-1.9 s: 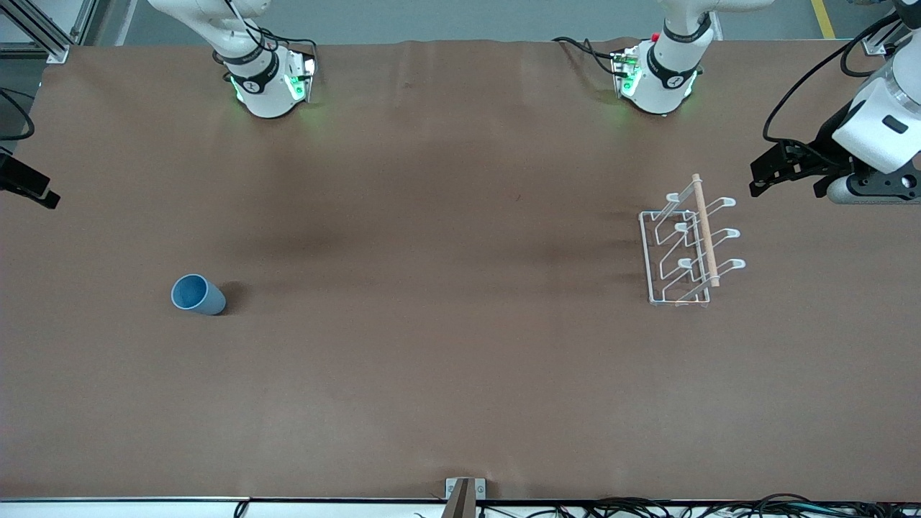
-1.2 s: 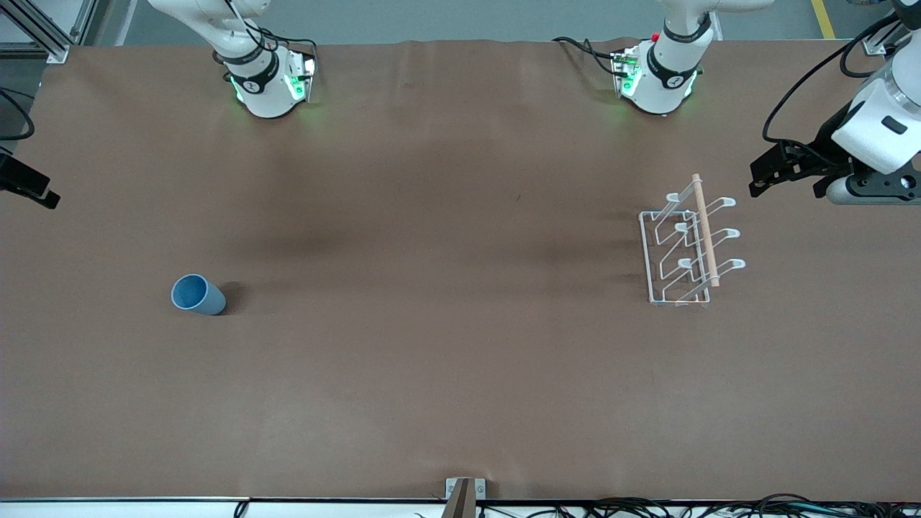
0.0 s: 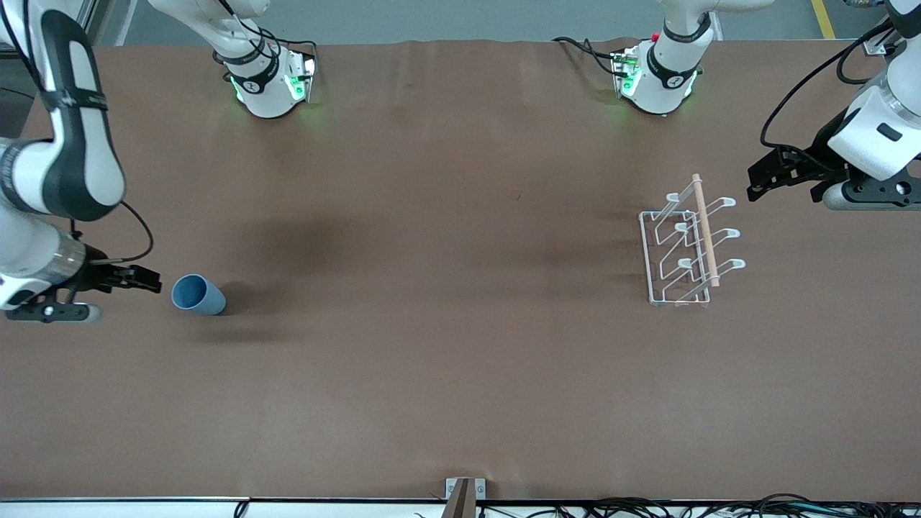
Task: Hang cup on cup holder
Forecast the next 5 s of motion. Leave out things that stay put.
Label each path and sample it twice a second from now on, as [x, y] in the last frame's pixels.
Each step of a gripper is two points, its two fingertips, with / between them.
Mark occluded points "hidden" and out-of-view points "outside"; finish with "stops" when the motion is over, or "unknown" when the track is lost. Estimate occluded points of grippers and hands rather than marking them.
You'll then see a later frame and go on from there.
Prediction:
blue cup: [199, 295] [199, 295] [200, 295] [201, 297] [215, 289] [273, 264] [343, 229] [405, 195] [437, 177] hidden hidden
robot's left gripper: [752, 197]/[811, 197] [751, 197]/[810, 197] [751, 197]/[810, 198] [751, 197]/[810, 198] [751, 197]/[809, 198] [749, 197]/[807, 198] [729, 190]/[788, 203] [597, 166]/[644, 197] [499, 146]/[534, 186] [445, 124]/[473, 168] [431, 155]/[456, 199]
robot's right gripper: [110, 289]/[155, 289] [136, 295]/[176, 293] [156, 302]/[192, 300] [177, 302]/[185, 301] [193, 292]/[195, 292] [259, 266]/[260, 265] [357, 223]/[357, 223] [417, 189]/[418, 189] [436, 175]/[437, 175] stops

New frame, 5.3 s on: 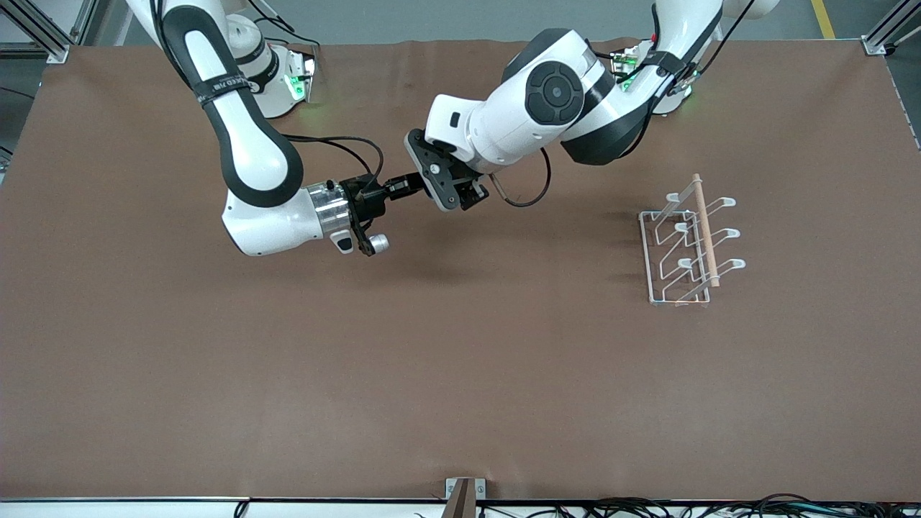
blue cup: hidden hidden hidden [596, 203] [651, 219] [690, 246] [699, 257] [695, 254] [682, 264] [674, 271] [673, 271]
robot's left gripper: [425, 155]/[447, 195] [430, 155]/[448, 193] [469, 169]/[484, 206] [583, 192]/[595, 230] [648, 208]/[653, 246] [695, 240]/[693, 276] [708, 247]/[703, 282] [701, 243]/[701, 276] [698, 241]/[705, 280] [705, 248]/[728, 282] [704, 249]/[758, 263]
robot's right gripper: [446, 174]/[447, 173] [445, 173]/[447, 172] [413, 189]/[427, 186] [282, 239]/[306, 241] [156, 259]/[197, 264] [77, 222]/[125, 230] [31, 198]/[85, 206] [6, 180]/[63, 190] outside/[54, 200] stops

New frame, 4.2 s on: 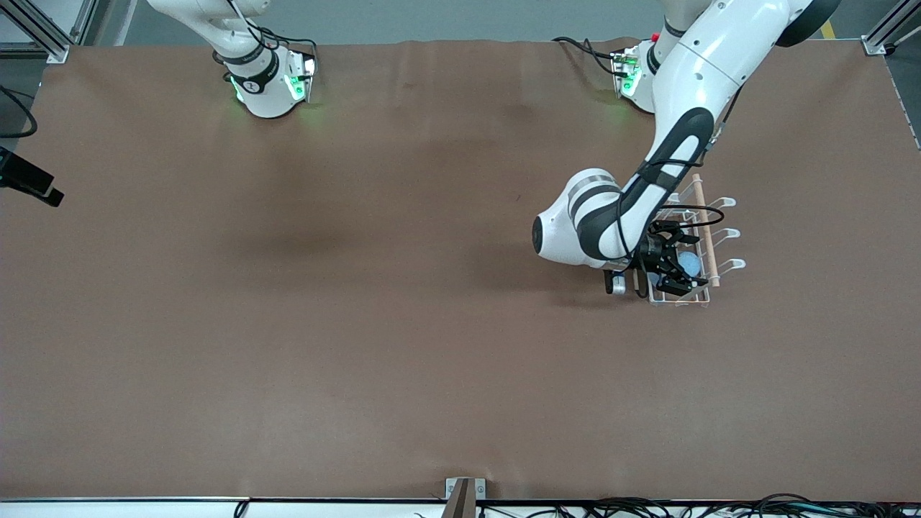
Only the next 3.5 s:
robot's left gripper: [699, 242]/[707, 281] [705, 246]/[743, 272] [711, 248]/[770, 257] [716, 234]/[775, 238] [746, 204]/[807, 206] [766, 183]/[830, 183] [759, 190]/[819, 186] [777, 193]/[837, 190]

